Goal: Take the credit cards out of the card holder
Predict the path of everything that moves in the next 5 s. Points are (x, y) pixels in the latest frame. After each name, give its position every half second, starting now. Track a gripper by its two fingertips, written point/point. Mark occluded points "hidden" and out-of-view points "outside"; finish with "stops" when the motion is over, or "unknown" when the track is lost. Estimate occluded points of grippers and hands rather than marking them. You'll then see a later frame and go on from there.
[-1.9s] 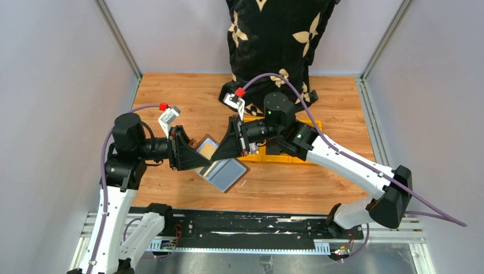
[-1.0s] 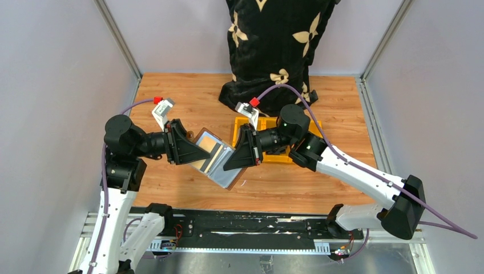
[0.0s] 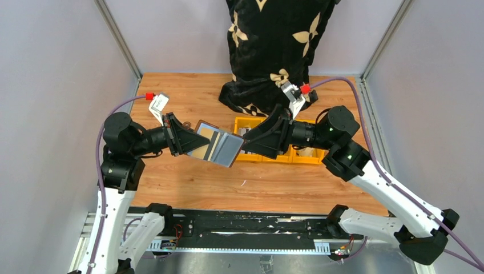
gold credit card with black stripe: (206, 144) (205, 140) (207, 138) (209, 142) (213, 143) (223, 145) (262, 137) (299, 136) (306, 142) stops
robot's right gripper: (241, 144)/(241, 136) (214, 147)/(215, 144) (210, 143)/(210, 143) (214, 147)/(214, 147) (218, 148)/(217, 147) (218, 146)/(218, 146) (265, 133)/(265, 133) (304, 141)/(304, 141) (307, 133)/(307, 133) (304, 139)/(306, 139) (299, 120)/(308, 123)

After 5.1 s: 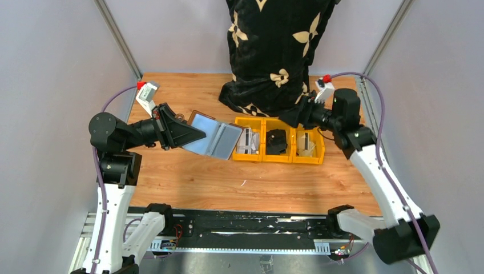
robot's right gripper: (279, 117)/(289, 117) (240, 144)/(242, 134) (233, 147)/(233, 137) (236, 158)/(233, 148) (237, 159)/(235, 153) (234, 158)/(235, 146) (237, 152)/(234, 142) (239, 154)/(237, 149) (237, 155)/(236, 153) (229, 155)/(229, 154) (226, 147)/(227, 145)

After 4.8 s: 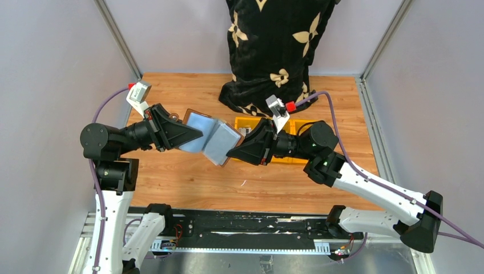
brown card holder with blue sleeves: (210, 138) (208, 147) (201, 149) (187, 149) (192, 151) (203, 156) (209, 155) (209, 148) (210, 146) stops
robot's left gripper: (203, 131)/(203, 132) (202, 134)/(202, 134) (191, 128)/(202, 145) (189, 140)/(203, 159) (182, 139)/(193, 148) (199, 154)/(201, 159) (196, 149)/(196, 150) (198, 142)/(198, 143) stops
robot's right gripper: (227, 151)/(226, 148) (224, 145)/(225, 139) (206, 143)/(207, 142) (199, 141)/(200, 140) (201, 147)/(202, 146) (212, 151)/(213, 151) (212, 160)/(215, 153) (227, 165)/(228, 159) (230, 155)/(230, 154) (225, 151)/(225, 149) (224, 149)/(224, 148)

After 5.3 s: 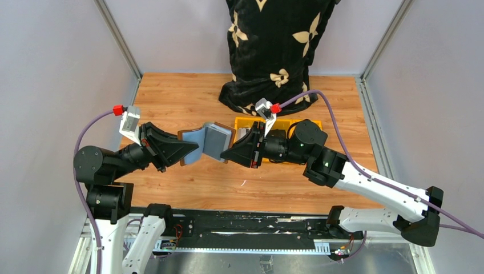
robot's right gripper: (221, 153)/(221, 151) (221, 159)/(221, 155) (221, 160)/(221, 154) (221, 161)/(221, 154) (222, 163)/(222, 155) (222, 165)/(222, 156) (222, 164)/(222, 157) (223, 161)/(225, 151) (226, 162)/(226, 156) (226, 158)/(226, 156) (226, 155)/(227, 152)

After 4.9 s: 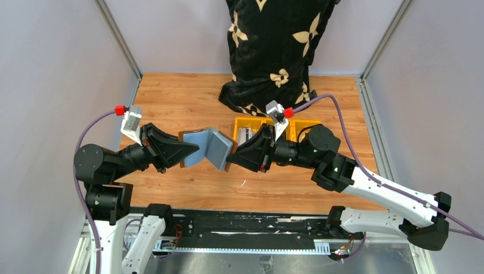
brown card holder with blue sleeves: (207, 148) (209, 147) (209, 148) (209, 150) (209, 153) (207, 150) (196, 150) (188, 150) (200, 155) (195, 161) (195, 164)
robot's left gripper: (198, 144)/(198, 144) (198, 143)/(198, 143) (198, 143)/(198, 143) (198, 145)/(198, 146) (199, 148)/(200, 152) (193, 144)/(200, 166) (185, 142)/(199, 166) (185, 144)/(199, 166) (186, 147)/(199, 173) (188, 151)/(199, 179) (190, 153)/(199, 182)
robot's right gripper: (226, 157)/(227, 153) (226, 153)/(229, 146) (212, 158)/(218, 147) (203, 156)/(216, 143) (215, 142)/(217, 140) (211, 138)/(211, 138) (198, 140)/(198, 139) (199, 140)/(199, 140) (205, 145)/(205, 145) (201, 150)/(201, 150) (200, 152)/(200, 152)

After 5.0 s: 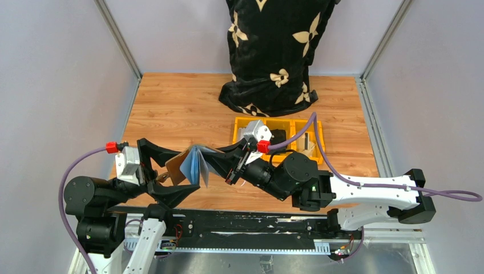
brown card holder with blue sleeves: (195, 164) (200, 165) (197, 166) (194, 169) (202, 164) (205, 166) (204, 168) (207, 158) (211, 161) (211, 164) (210, 166)
robot's left gripper: (190, 153)/(199, 182) (190, 152)/(199, 182) (193, 152)/(199, 181) (195, 153)/(199, 180) (188, 148)/(197, 172) (186, 146)/(195, 164) (192, 156)/(195, 166) (196, 153)/(196, 154) (200, 158)/(200, 159) stops
robot's right gripper: (200, 152)/(200, 152) (204, 152)/(204, 152) (202, 155)/(202, 155) (198, 158)/(198, 158) (209, 154)/(209, 154) (211, 155)/(211, 155) (209, 159)/(209, 159) (225, 148)/(231, 134) (237, 155)/(234, 135) (218, 162)/(218, 148) (214, 165)/(214, 164)

